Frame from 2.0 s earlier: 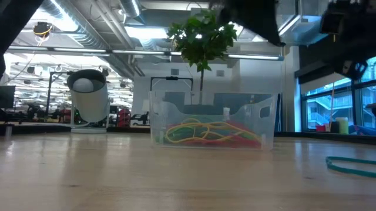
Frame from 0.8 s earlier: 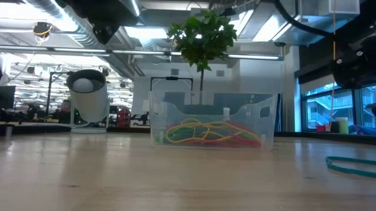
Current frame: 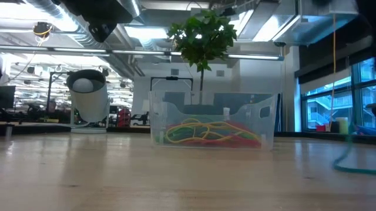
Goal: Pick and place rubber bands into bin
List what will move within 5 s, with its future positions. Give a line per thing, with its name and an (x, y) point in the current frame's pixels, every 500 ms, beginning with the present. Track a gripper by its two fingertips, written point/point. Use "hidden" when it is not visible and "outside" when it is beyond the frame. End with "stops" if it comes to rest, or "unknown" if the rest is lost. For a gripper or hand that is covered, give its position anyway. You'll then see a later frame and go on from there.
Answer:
teal rubber band: (358, 148) (311, 141) (264, 134) (216, 127) (215, 128) stops
robot's left gripper: (133, 20)/(133, 19) (133, 20)/(133, 20) (132, 20)/(132, 20) (131, 22)/(131, 22) (130, 45)/(130, 45) (135, 58)/(135, 58) (114, 52)/(114, 52) (100, 46)/(100, 46) (94, 46)/(94, 46) (92, 44)/(91, 44) (92, 43)/(92, 43)
robot's right gripper: outside outside (220, 70)/(220, 70) (217, 96)/(221, 97) (259, 34)/(266, 45) (354, 3)/(350, 19) outside outside outside outside outside

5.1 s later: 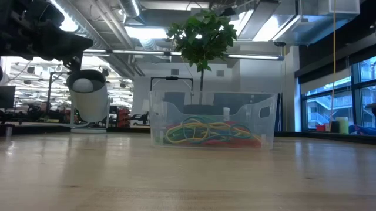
red rubber band: hidden hidden (328, 145) (274, 87) (220, 89) (212, 118) (213, 126) stops
robot's right gripper: outside outside (320, 134)/(320, 134) (277, 4)/(277, 4) (220, 23)/(220, 23) (210, 87)/(211, 89) (213, 63)/(217, 67) (256, 76)/(256, 76) (282, 63)/(282, 63) (295, 34)/(295, 34) (305, 31)/(305, 31)

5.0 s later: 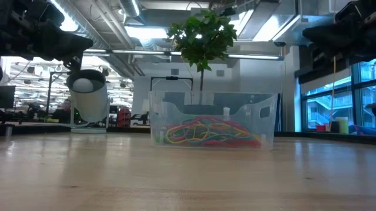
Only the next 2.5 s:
robot's right gripper: (305, 31)/(305, 31) (303, 50)/(302, 51) stops

